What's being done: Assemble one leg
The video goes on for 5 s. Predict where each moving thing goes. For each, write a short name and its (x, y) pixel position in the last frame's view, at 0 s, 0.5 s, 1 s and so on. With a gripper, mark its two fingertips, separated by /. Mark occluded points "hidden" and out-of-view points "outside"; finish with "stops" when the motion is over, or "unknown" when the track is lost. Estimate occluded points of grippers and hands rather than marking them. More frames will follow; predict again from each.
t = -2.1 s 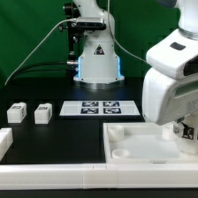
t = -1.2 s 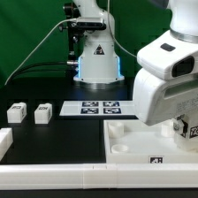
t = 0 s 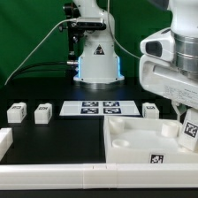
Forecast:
white square tabletop: (152, 141) (151, 143) stops
white table leg with tags: (191, 130) (189, 132) (189, 133) (190, 133) (190, 133) (190, 133) (189, 132) (189, 131) (189, 131) (188, 131) (188, 133)
gripper: (187, 124)/outside (191, 123)/outside (179, 124)/outside (177, 135)/outside (180, 137)/outside (183, 133)/outside (185, 132)/outside (183, 131)/(196, 124) (180, 129)/outside (184, 125)/outside (190, 122)/outside

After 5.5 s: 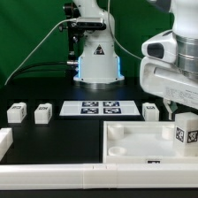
white square tabletop: (151, 144) (151, 144) (151, 144) (151, 144) (151, 144) (151, 144) (151, 145) (151, 145) (151, 144) (152, 142) (152, 137)
white table leg with tags: (187, 135) (187, 135) (187, 135) (187, 135) (187, 135) (187, 135) (188, 135) (189, 135) (189, 135) (189, 133) (191, 130)
gripper: (179, 122)/outside (173, 130)/outside (175, 132)/outside (168, 124)/outside (171, 123)/outside (168, 128)/outside (172, 130)/outside (177, 129)/(193, 126) (179, 127)/(196, 127) (190, 124)/outside outside

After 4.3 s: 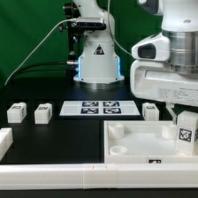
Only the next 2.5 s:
white square tabletop: (151, 144) (152, 139) (152, 132) (151, 131) (148, 141) (147, 140)
white table leg with tags: (188, 134) (191, 131) (192, 128) (189, 127) (182, 129) (179, 129)
gripper: (183, 125)/outside (195, 123)/outside outside outside outside outside

